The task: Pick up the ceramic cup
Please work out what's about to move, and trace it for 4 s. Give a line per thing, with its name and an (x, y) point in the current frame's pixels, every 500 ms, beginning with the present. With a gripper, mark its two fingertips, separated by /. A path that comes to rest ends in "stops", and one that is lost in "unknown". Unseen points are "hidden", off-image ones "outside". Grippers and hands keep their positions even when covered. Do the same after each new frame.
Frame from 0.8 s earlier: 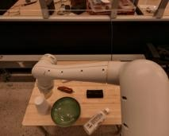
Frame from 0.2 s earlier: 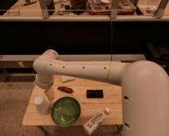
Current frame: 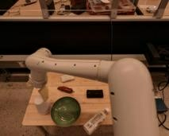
robot's right gripper: (44, 99)/(28, 87) (35, 101)/(19, 90) (45, 104)/(29, 93) (47, 105)/(31, 94) (47, 105)/(31, 96) (46, 107)/(30, 98) (46, 108)/(30, 99) (44, 102)/(36, 97) (42, 99)/(35, 95)

